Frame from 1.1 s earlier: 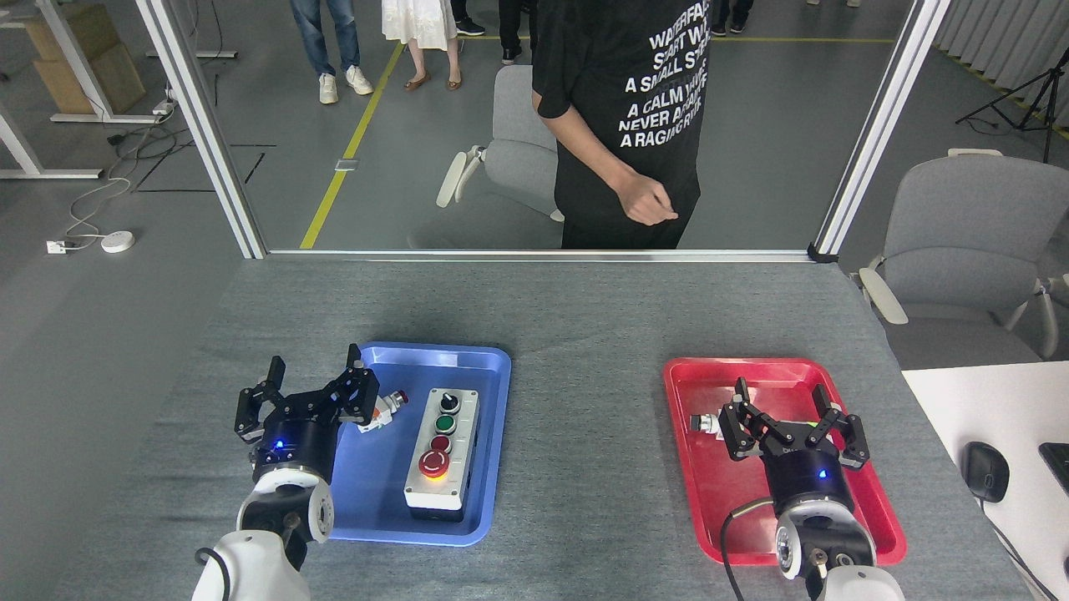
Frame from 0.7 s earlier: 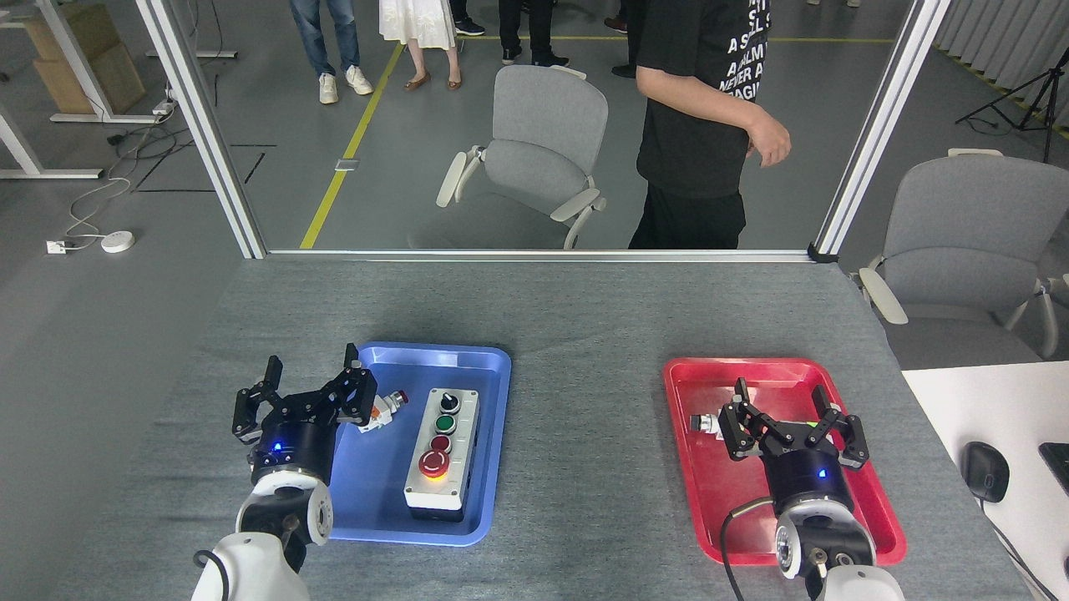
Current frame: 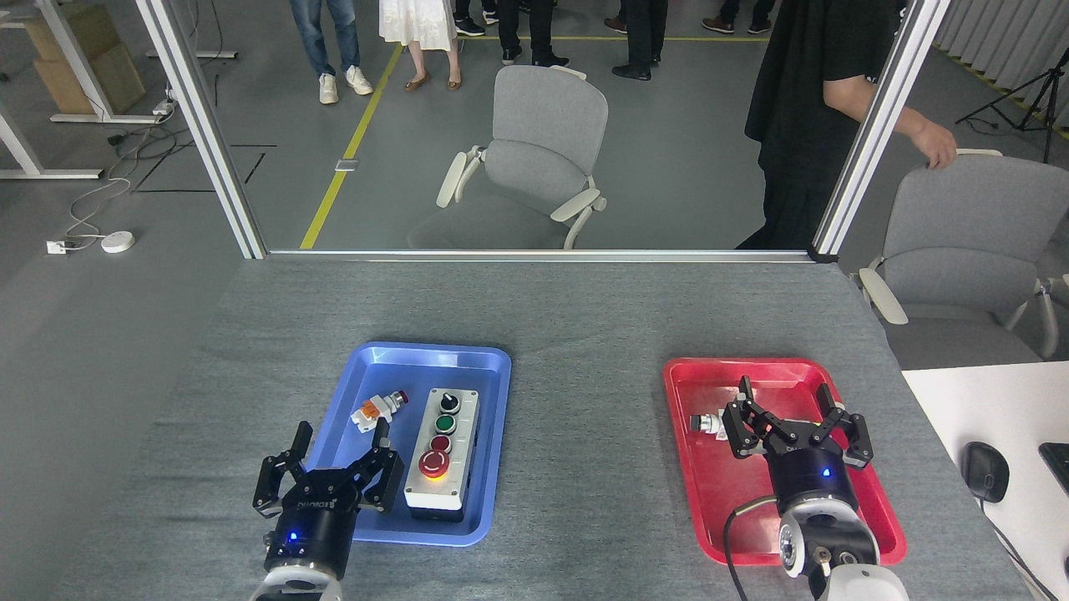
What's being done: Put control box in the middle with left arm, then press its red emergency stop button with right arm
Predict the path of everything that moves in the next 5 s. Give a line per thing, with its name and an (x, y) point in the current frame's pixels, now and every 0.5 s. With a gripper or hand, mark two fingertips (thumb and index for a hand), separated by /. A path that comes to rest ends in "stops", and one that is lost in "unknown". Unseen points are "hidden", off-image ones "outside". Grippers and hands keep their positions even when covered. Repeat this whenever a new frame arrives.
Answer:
grey control box with buttons: (443, 452) (443, 452) (443, 452) (443, 449) (442, 445) (443, 442) (448, 437) (454, 421) (499, 411) (563, 428) (573, 443)
human hand on the left: (954, 149)/(949, 165) (952, 162)/(945, 182) (969, 165)/(959, 188) stops
human hand on the right: outside (987, 140)/(986, 157) (981, 153)/(981, 180) (988, 154)/(982, 187) (991, 154)/(991, 187) stops
robot's left gripper: (304, 422)/(374, 417) (364, 486)/(437, 494) (404, 502)/(471, 509) (401, 490)/(466, 495) (389, 479)/(454, 481) (392, 462)/(456, 463) (413, 457)/(466, 458) (442, 437)/(442, 437) (509, 422)/(509, 422) (551, 440)/(551, 440) (547, 454)/(580, 472)

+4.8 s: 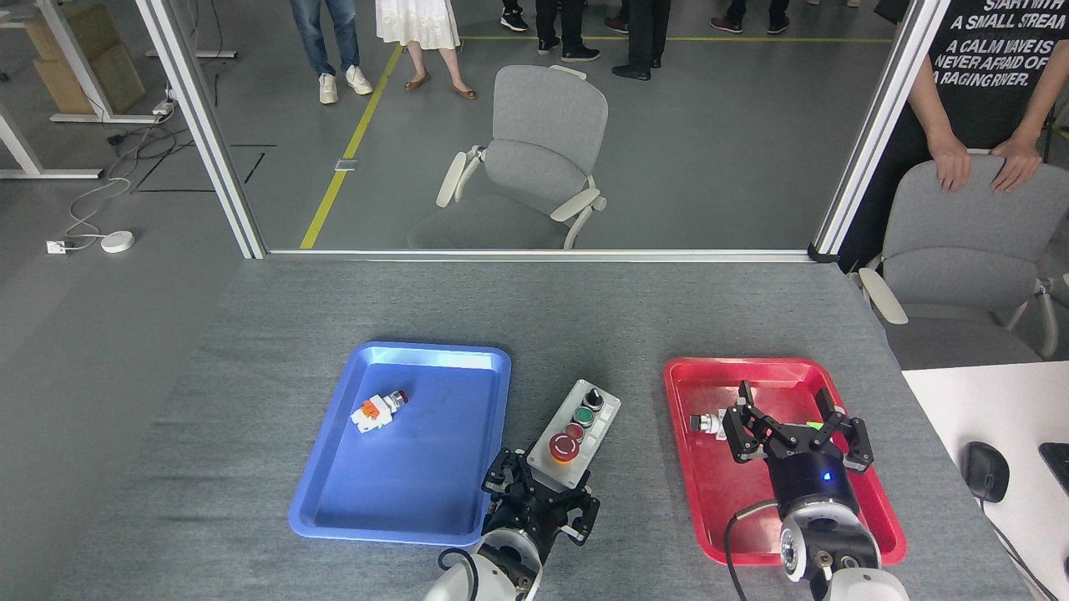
robot's left gripper: (561, 457)/(561, 457) (536, 455)/(588, 484) (538, 469)/(597, 497) (440, 438)/(506, 454) (342, 391)/(413, 392) (318, 384)/(389, 382) stops
robot's right gripper: (815, 388)/(745, 383) (815, 388)/(745, 383) (815, 388)/(744, 383) (816, 390)/(746, 386) (795, 392)/(738, 390) (714, 396)/(714, 396) (616, 422)/(616, 422) (573, 445)/(573, 445) (561, 457)/(561, 457) (568, 448)/(567, 449) (722, 395)/(658, 398)

